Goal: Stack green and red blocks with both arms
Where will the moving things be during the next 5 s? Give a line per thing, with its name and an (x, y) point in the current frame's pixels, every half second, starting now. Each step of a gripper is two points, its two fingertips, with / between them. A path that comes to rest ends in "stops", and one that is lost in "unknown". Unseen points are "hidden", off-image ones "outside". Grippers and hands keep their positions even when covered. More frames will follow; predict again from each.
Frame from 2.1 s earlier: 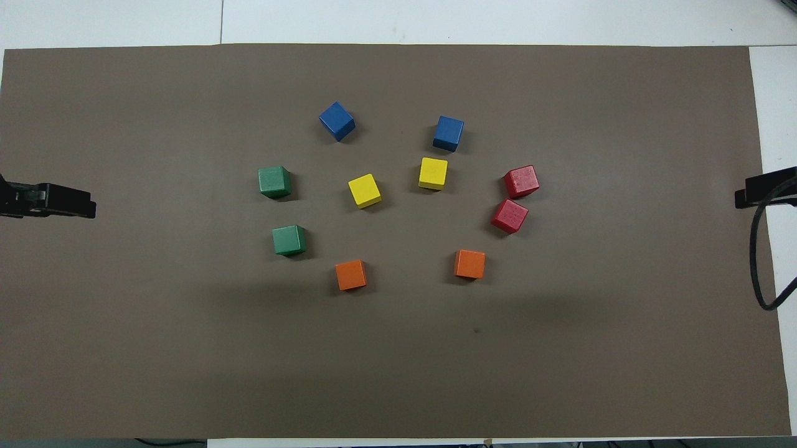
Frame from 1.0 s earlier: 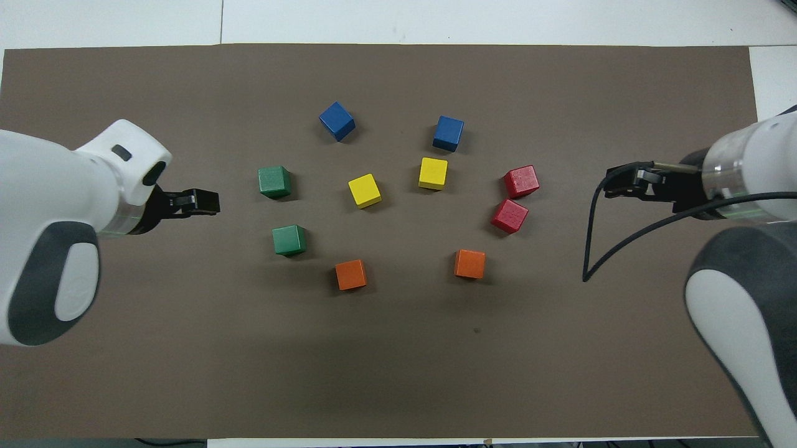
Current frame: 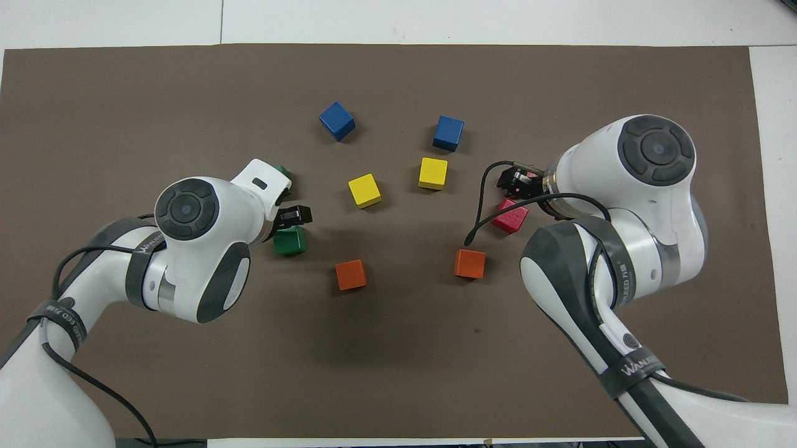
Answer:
green block: (289, 240) (289, 240) (289, 240) (289, 240) (164, 218) (104, 229) (104, 231) (105, 229) (105, 229) hidden hidden
red block: (509, 217) (509, 217) (509, 217) (509, 217) (518, 212) (636, 183) (657, 186) (647, 200) stops
robot's left gripper: (298, 217)/(254, 226) (310, 226)/(268, 234) (309, 231)/(273, 238) (302, 233)/(278, 238) (187, 209)/(160, 212) (108, 227)/(82, 227) (118, 226)/(92, 226) (119, 222)/(74, 221) (150, 173)/(101, 178) (252, 164)/(207, 174) (289, 170)/(247, 180)
robot's right gripper: (557, 212)/(511, 191) (540, 215)/(498, 195) (532, 223)/(491, 205) (526, 224)/(489, 207) (525, 219)/(501, 209) (654, 182)/(625, 180) (659, 190)/(632, 191) (656, 200)/(630, 202) stops

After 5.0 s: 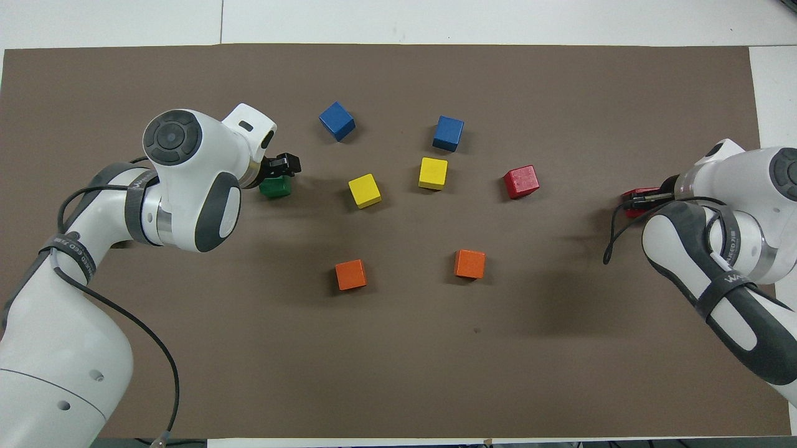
green block: (275, 183) (276, 183) (269, 183) (172, 178) (78, 200) (78, 217) (75, 223) (83, 225) stops
red block: (522, 182) (522, 182) (522, 182) (522, 182) (522, 182) (522, 182) (522, 182) (522, 182) (522, 182) (523, 182) (546, 175)
robot's left gripper: (289, 170)/(247, 180) (293, 175)/(255, 184) (289, 180)/(265, 185) (216, 166)/(189, 171) (95, 205)/(67, 203) (97, 220)/(69, 217) (91, 225)/(64, 221) (100, 227)/(74, 225) stops
robot's right gripper: (652, 202)/(627, 203) (658, 201)/(623, 203) (682, 180)/(635, 182) (635, 138)/(583, 135) (574, 145)/(526, 136) (570, 160)/(524, 165) (542, 175)/(498, 184) (543, 182)/(501, 191) (545, 180)/(503, 188) (539, 177)/(505, 184) (543, 176)/(519, 180)

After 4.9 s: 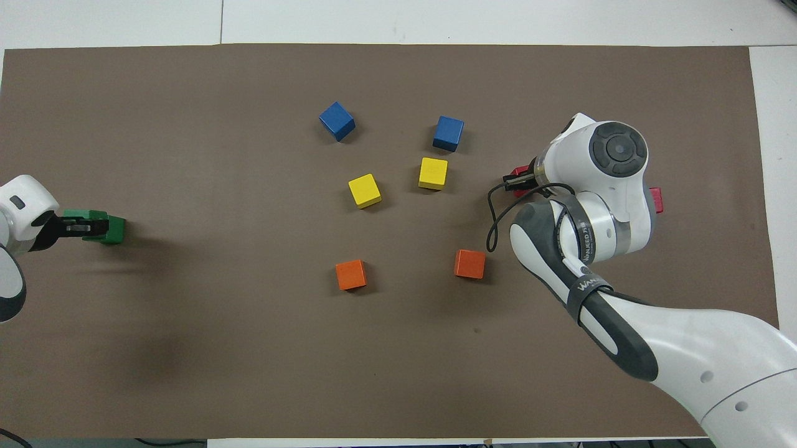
red block: (528, 180) (632, 145) (680, 167) (668, 182) (659, 191) stops
robot's left gripper: (102, 224)/(75, 223) (110, 225)/(64, 224) (89, 211)/(42, 209) (44, 203)/outside (38, 209)/outside (55, 210)/outside (62, 206)/outside (60, 212)/outside (64, 211)/outside stops
robot's right gripper: (537, 179)/(513, 184) (644, 146)/(615, 149) (696, 169)/(668, 172) (676, 184)/(649, 187) (672, 192)/(645, 195) (668, 196)/(641, 198) (667, 197)/(641, 199) (668, 197)/(640, 199) (680, 195)/(634, 199) (683, 168)/(632, 172) (741, 169)/(677, 174)

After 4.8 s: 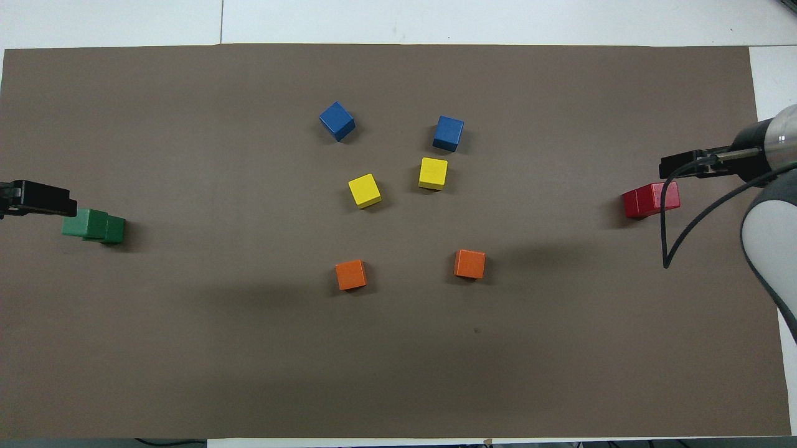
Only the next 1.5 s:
robot's right gripper: (724, 167)/(663, 171) (747, 169)/(681, 174) (745, 171)/(680, 173) (753, 179)/(688, 180)

